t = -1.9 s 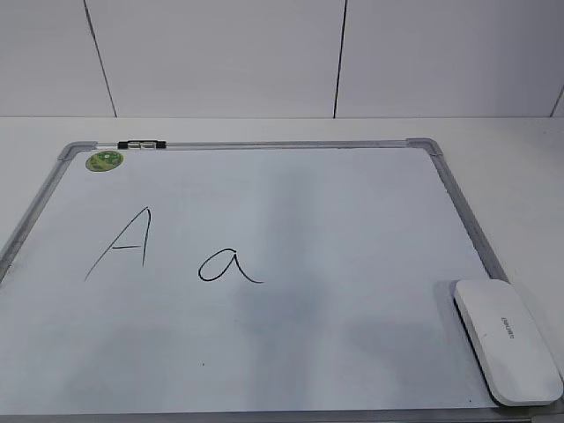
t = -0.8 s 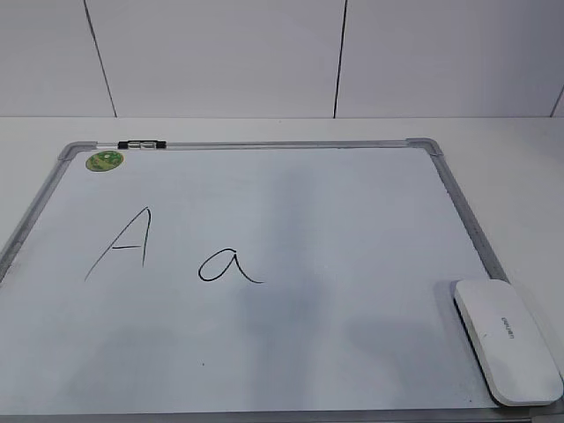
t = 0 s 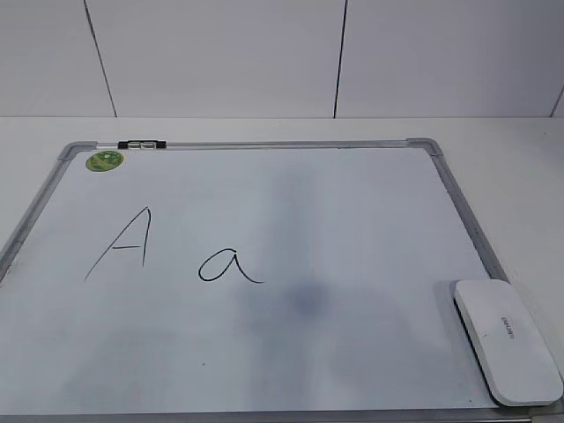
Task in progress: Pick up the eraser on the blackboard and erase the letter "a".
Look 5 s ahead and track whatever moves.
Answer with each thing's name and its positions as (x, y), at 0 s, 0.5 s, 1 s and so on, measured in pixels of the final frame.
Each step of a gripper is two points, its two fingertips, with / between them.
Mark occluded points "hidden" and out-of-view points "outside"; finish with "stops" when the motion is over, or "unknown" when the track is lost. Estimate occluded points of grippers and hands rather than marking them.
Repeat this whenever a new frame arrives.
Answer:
right gripper: outside outside outside outside (526, 327)/(562, 325) (508, 336)/(562, 335) (494, 330)/(562, 331) (484, 325)/(560, 327) (483, 327)/(558, 327) (478, 329)/(553, 329) (474, 332)/(549, 331)

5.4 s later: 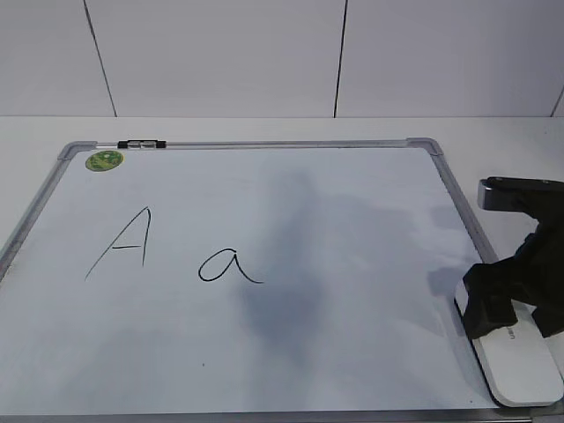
white board eraser: (508, 342) (508, 342) (508, 342) (508, 342) (508, 329) (514, 314) (533, 300) (551, 286) stops
right gripper: (471, 334)/(545, 333) (471, 338)/(546, 336) (469, 346)/(550, 343) (470, 349)/(551, 345) (470, 335)/(551, 332) (476, 320)/(553, 317) (494, 307)/(558, 304) (511, 294)/(562, 291) stops

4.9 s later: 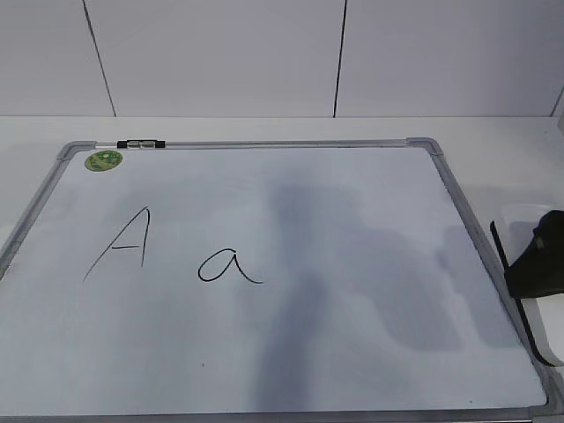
white board eraser: (552, 285) (551, 282) (549, 279) (548, 275) (547, 274) (547, 274) (535, 273) (461, 267) (387, 262) (328, 256) (288, 252)
left gripper: outside (0, 240)/(0, 242) (3, 241)/(0, 242) (9, 240)/(1, 242) (11, 252)/(3, 253) (11, 255)/(2, 257) stops
right gripper: (512, 293)/(562, 291) (511, 290)/(562, 288) (510, 288)/(562, 285) (508, 284)/(562, 282) (508, 283)/(562, 280) (508, 283)/(562, 280) (496, 282)/(553, 278) (426, 277)/(486, 264) (356, 273)/(419, 249) (301, 268)/(360, 240) (262, 266)/(316, 237)

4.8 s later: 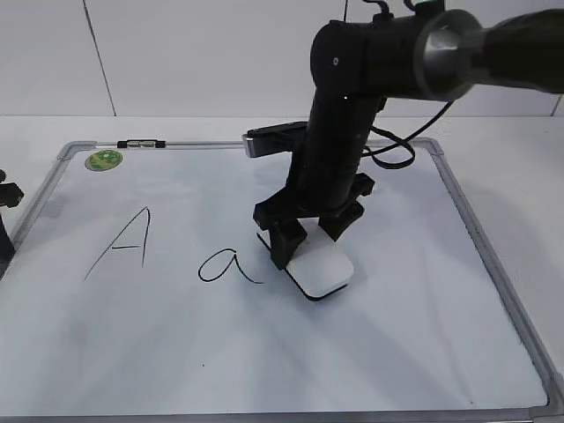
white board eraser: (305, 253) (271, 252) (277, 246) (282, 239) (269, 243) (234, 257) (302, 248) (410, 231) (475, 215) (467, 227) (466, 228)
right gripper: (279, 265)/(334, 238) (245, 266)/(297, 236) (252, 259)/(303, 230) (259, 251)/(310, 224) (244, 256)/(295, 227) (206, 274)/(258, 238) (272, 262)/(329, 232) (379, 237)/(442, 220) (443, 215)/(510, 209) (435, 228)/(499, 223) (434, 228)/(499, 224)

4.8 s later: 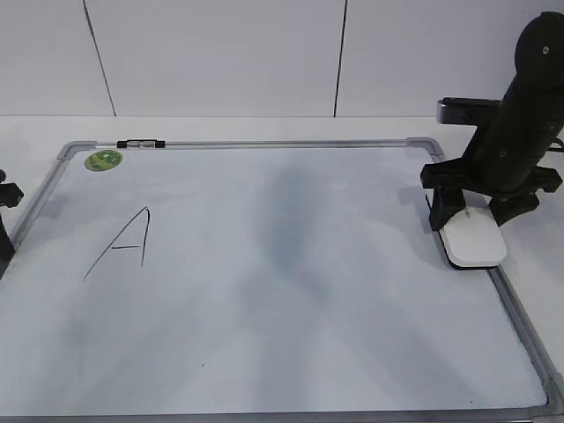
white board eraser: (466, 227) (466, 228) (464, 232) (460, 237) stops
left gripper: (10, 259)/(1, 261) (10, 259)/(1, 261) (10, 259)/(1, 261) (10, 259)/(1, 261) (6, 238)/(0, 240) (3, 214)/(0, 217) outside outside outside outside outside
right gripper: (434, 228)/(499, 224) (434, 229)/(498, 224) (433, 233)/(496, 229) (429, 228)/(490, 227) (442, 198)/(502, 198) (458, 172)/(521, 171) outside outside outside outside outside

